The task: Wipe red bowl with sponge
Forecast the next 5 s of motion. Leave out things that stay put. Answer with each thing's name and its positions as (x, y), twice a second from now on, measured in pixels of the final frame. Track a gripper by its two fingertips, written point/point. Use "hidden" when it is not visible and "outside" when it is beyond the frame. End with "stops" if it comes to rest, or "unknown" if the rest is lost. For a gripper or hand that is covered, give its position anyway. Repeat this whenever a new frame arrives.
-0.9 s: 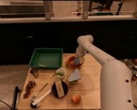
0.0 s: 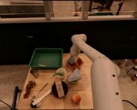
blue sponge: (72, 60) (71, 64) (78, 64) (76, 61) (74, 61) (71, 63) (75, 64) (76, 61) (72, 60) (71, 62) (74, 64)
robot's right gripper: (71, 59)/(71, 59) (71, 63)/(70, 63) (77, 63)/(76, 63) (76, 60)/(76, 59) (71, 60)/(71, 59) (70, 63)/(69, 62) (75, 64)/(74, 63) (76, 61)/(75, 60) (72, 59)/(72, 59) (70, 61)/(69, 61) (73, 64)/(72, 63)

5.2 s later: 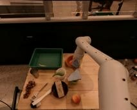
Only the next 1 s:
blue sponge: (76, 64) (77, 61) (73, 60)
robot's right gripper: (75, 63)/(74, 63) (76, 61)/(75, 60) (72, 59)/(72, 59)

